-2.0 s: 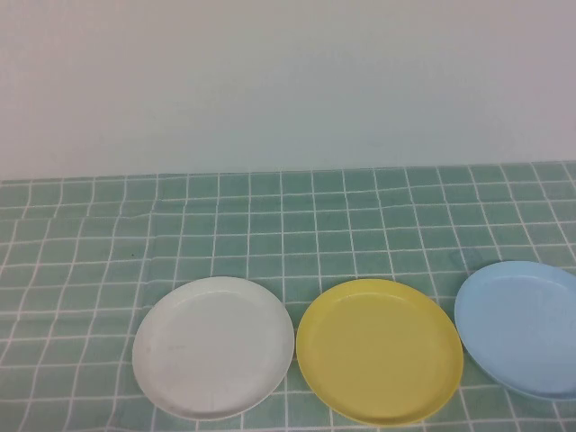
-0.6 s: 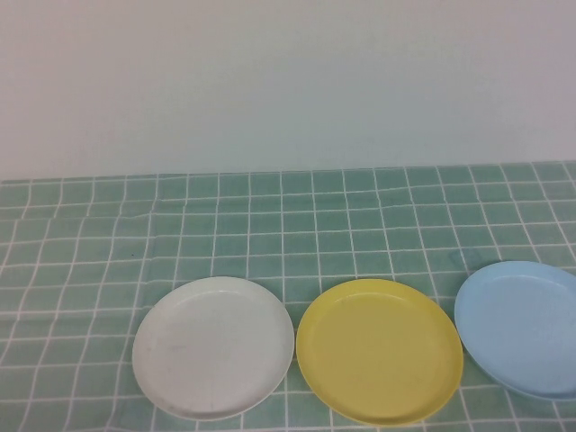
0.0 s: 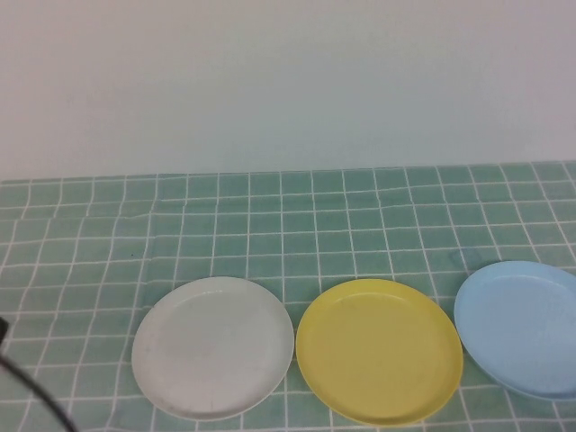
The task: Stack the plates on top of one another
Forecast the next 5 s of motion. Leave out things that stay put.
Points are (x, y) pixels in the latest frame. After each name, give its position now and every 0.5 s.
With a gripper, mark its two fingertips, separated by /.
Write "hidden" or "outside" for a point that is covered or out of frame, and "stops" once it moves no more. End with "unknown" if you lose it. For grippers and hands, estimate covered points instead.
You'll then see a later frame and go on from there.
white plate: (213, 347) (213, 347) (213, 347) (213, 347) (213, 347) (215, 347) (216, 344) (217, 330) (244, 315) (309, 305) (364, 303)
robot's left gripper: outside (66, 291)/(66, 291) (95, 328)/(122, 318) (127, 330)/(151, 318) (138, 339)/(160, 328) (143, 336)/(154, 331) (143, 337)/(144, 337) (145, 330)/(145, 330) (139, 298)/(139, 297) (178, 262)/(178, 262) (293, 278)/(293, 278)

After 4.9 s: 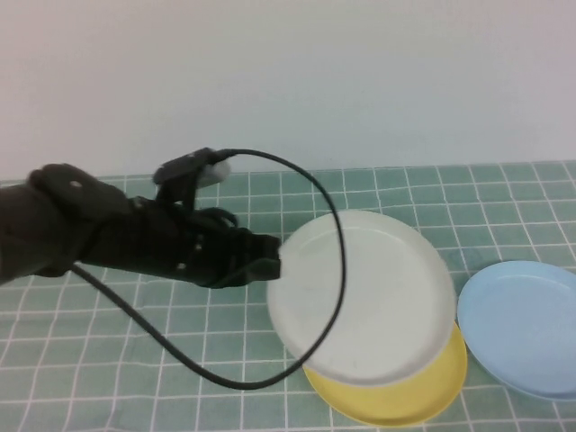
white plate: (361, 297) (375, 329) (384, 350) stops
robot's left gripper: (278, 271)/(278, 271) (303, 310)/(303, 310) (295, 307)/(317, 302) (321, 295)/(322, 295) (361, 278)/(361, 278) (401, 289)/(401, 289) (290, 196)/(290, 196) (175, 215)/(175, 215) outside outside outside

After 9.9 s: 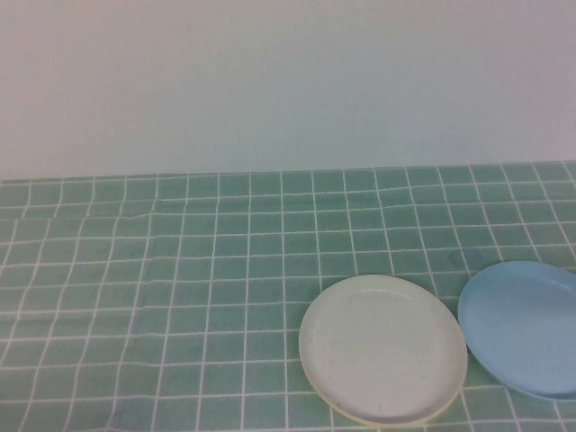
light blue plate: (536, 329) (536, 329) (536, 329) (540, 330) (535, 300) (498, 253) (435, 284) (396, 337) (399, 342) (392, 341) (383, 347)
robot's right gripper: outside outside outside outside outside outside (455, 275)/(456, 275) (463, 291)/(464, 291) (460, 303)/(461, 303) (447, 296)/(449, 295) (440, 300)/(452, 293)

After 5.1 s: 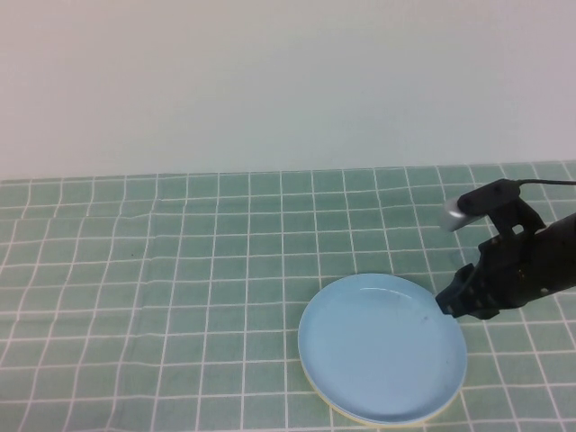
robot's right gripper: (439, 303)/(451, 297) (479, 196)/(479, 196) outside outside outside outside outside outside outside stops

